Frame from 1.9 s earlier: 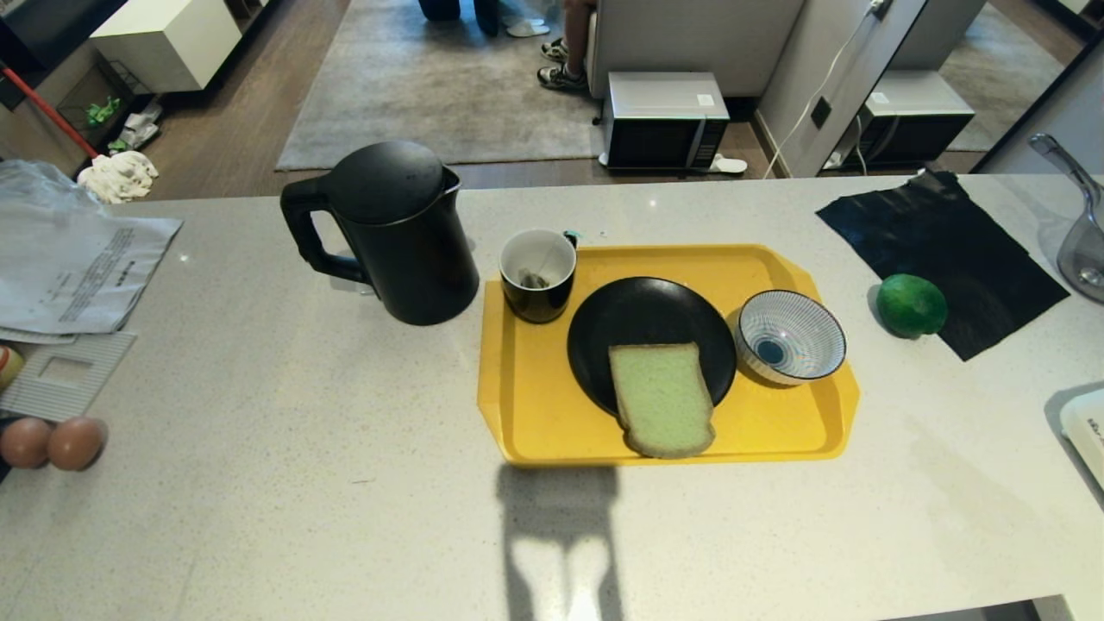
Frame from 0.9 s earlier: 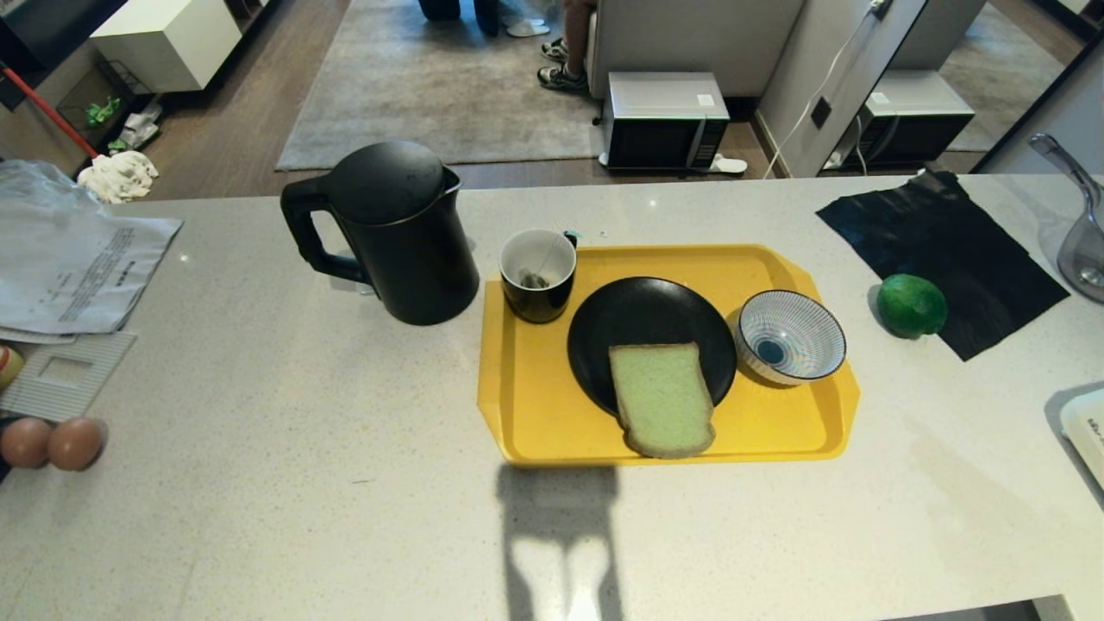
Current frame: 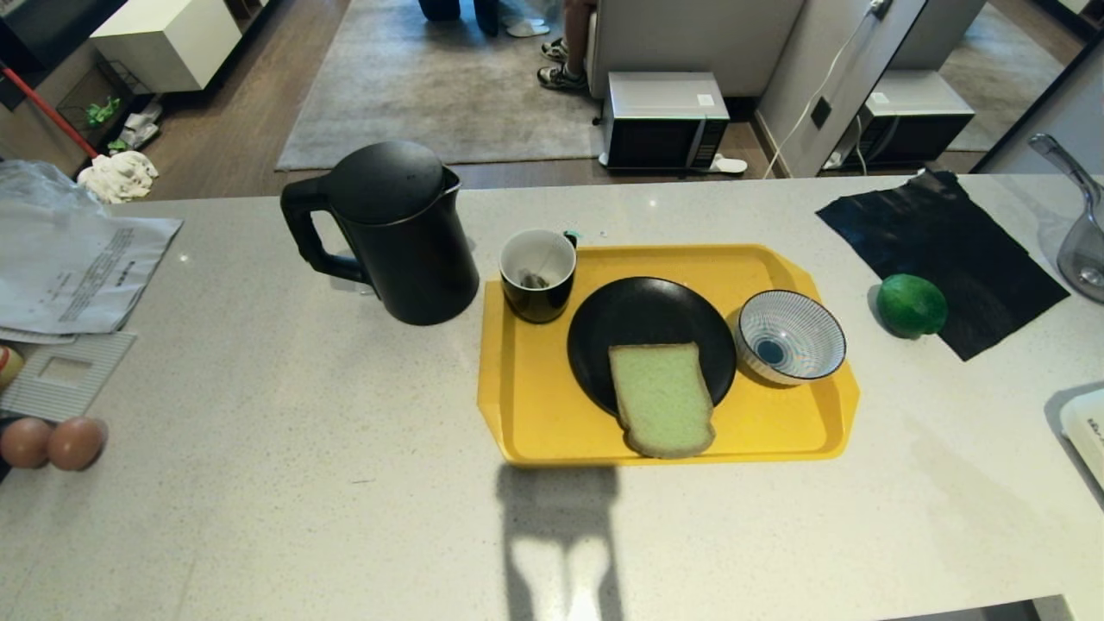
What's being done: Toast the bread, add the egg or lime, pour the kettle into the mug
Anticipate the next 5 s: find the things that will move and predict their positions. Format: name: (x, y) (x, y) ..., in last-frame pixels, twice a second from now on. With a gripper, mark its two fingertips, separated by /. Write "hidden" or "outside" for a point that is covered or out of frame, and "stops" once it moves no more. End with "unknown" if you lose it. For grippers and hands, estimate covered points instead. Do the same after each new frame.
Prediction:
robot's right gripper: outside outside outside outside outside outside outside outside outside (1009, 381)/(1010, 381) (931, 422)/(933, 421)

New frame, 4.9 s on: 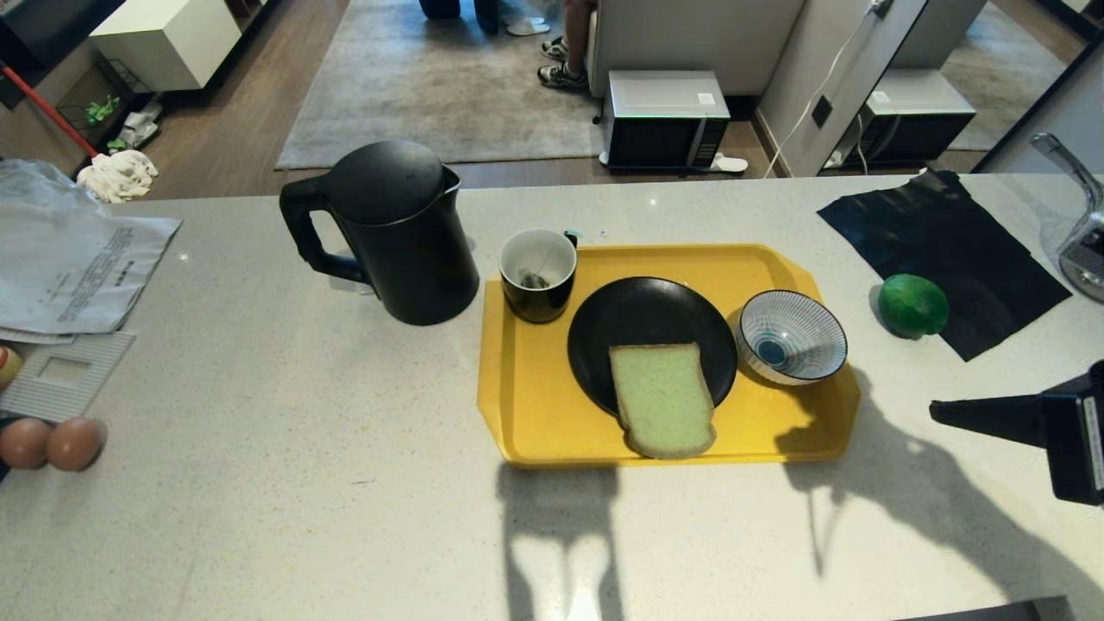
robot's right gripper: (942, 415)/(943, 414) (905, 448)/(906, 448) (905, 456)/(906, 456) (904, 478)/(905, 478) (883, 499)/(895, 503) (789, 430)/(835, 465) (772, 424)/(849, 469) (751, 415)/(830, 463) (720, 427)/(802, 469) (710, 445)/(793, 477) (680, 435)/(756, 471)

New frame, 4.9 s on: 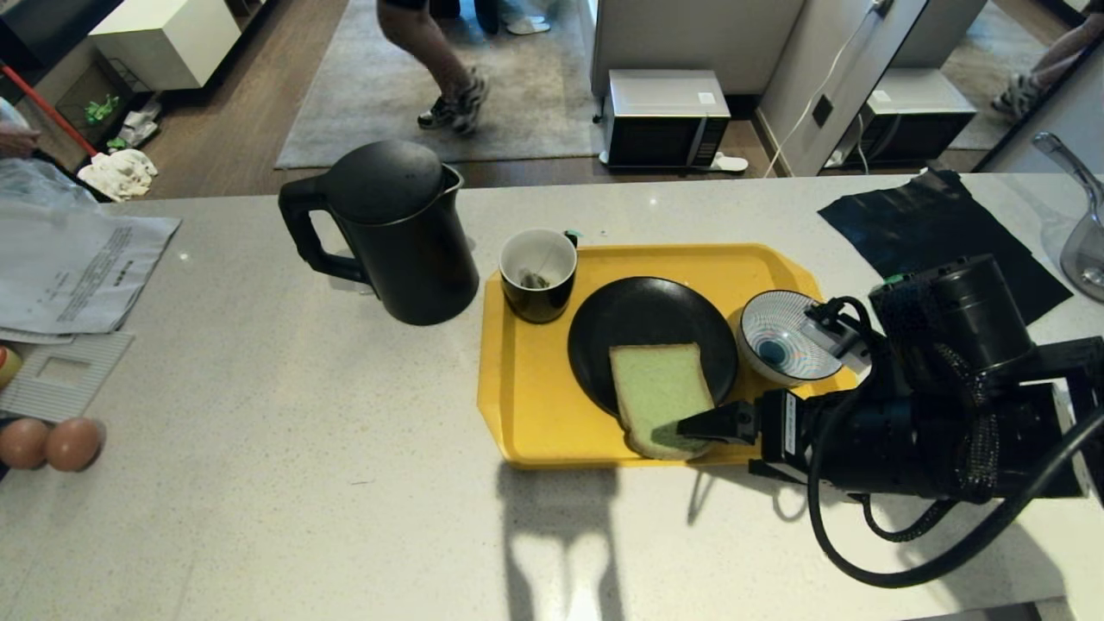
robot's right gripper: (683, 434)/(759, 469) (662, 443)/(739, 476) (647, 439)/(722, 472) (646, 431)/(719, 467) (649, 410)/(719, 448) (659, 418)/(730, 456) (663, 419)/(735, 456) (657, 413)/(727, 451) (644, 412)/(713, 448) (640, 400)/(708, 437) (637, 405)/(704, 442)

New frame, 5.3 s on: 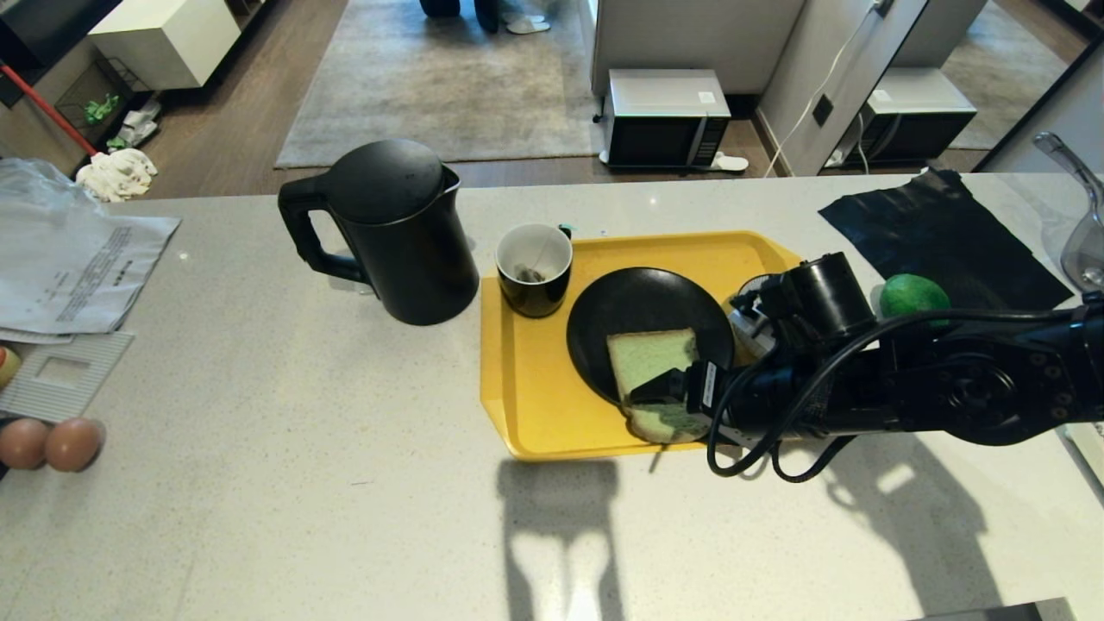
green bread slice: (659, 386) (653, 382) (671, 376) (694, 370) (732, 361) (837, 325) (975, 244) hidden hidden hidden hidden
robot's right gripper: (635, 403)/(703, 439) (654, 412)/(693, 433) (697, 413)/(699, 414) (723, 411)/(724, 412) (768, 400)/(770, 401) (887, 388)/(889, 388) (1005, 299)/(1007, 300) outside outside outside outside

